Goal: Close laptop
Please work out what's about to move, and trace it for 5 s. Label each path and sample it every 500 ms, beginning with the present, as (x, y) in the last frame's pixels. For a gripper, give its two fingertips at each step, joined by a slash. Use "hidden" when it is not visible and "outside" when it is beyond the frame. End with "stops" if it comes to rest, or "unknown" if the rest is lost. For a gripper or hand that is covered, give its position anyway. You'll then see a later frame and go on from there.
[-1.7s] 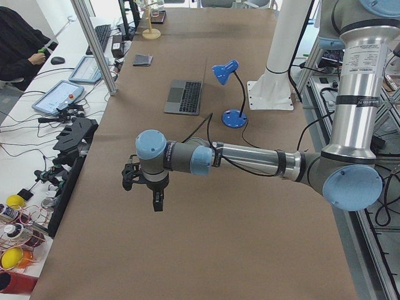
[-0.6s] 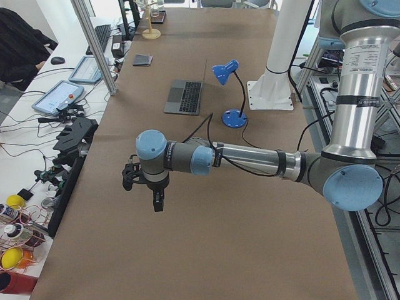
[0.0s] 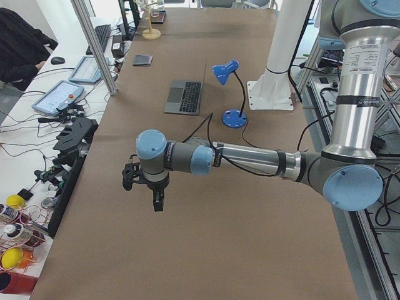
robot's left gripper: (160, 208)/(162, 186) (160, 207)/(161, 186) (157, 197)/(159, 176) (146, 169)/(152, 151) (154, 134)/(156, 117) (171, 119)/(171, 108) (186, 108)/(186, 108) (201, 104)/(201, 104) (211, 102)/(211, 102) (212, 97)/(212, 97) (212, 92)/(212, 92)
robot's right gripper: (193, 3)/outside (193, 3)/outside (192, 3)/outside (185, 6)/(185, 2) (180, 19)/(182, 16) (191, 32)/(193, 30) (206, 40)/(206, 40) (217, 46)/(217, 46) (222, 49)/(222, 49) (223, 53)/(223, 53) (217, 60)/(217, 60)

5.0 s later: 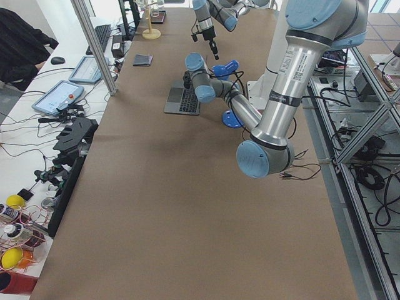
robot's left gripper: (212, 92)/(212, 92) (213, 88)/(213, 88) (211, 86)/(211, 86) (199, 83)/(199, 83) (189, 86)/(189, 86) (183, 86)/(183, 86) (176, 89)/(176, 89) (172, 95)/(172, 95) (170, 99)/(170, 99) (171, 100)/(171, 100) (169, 95)/(169, 95)
robot's right gripper: (217, 60)/(217, 60) (213, 62)/(213, 62) (207, 60)/(207, 60) (202, 61)/(202, 61) (195, 61)/(195, 61) (185, 65)/(185, 65) (179, 69)/(179, 69) (174, 74)/(174, 74) (173, 79)/(173, 79) (174, 82)/(174, 82) (164, 70)/(164, 70)

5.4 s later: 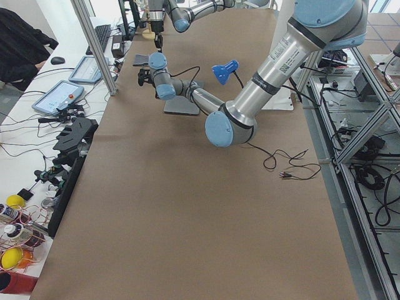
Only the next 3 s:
robot's left gripper: (160, 96)/(160, 92) (145, 116)/(146, 100) (147, 142)/(153, 126) (158, 189)/(164, 169) (166, 214)/(171, 192) (168, 217)/(172, 195) (169, 217)/(171, 195)
robot's right gripper: (160, 55)/(160, 55) (164, 37)/(166, 35) (176, 22)/(177, 16) (189, 10)/(187, 3) (198, 8)/(197, 3) stops

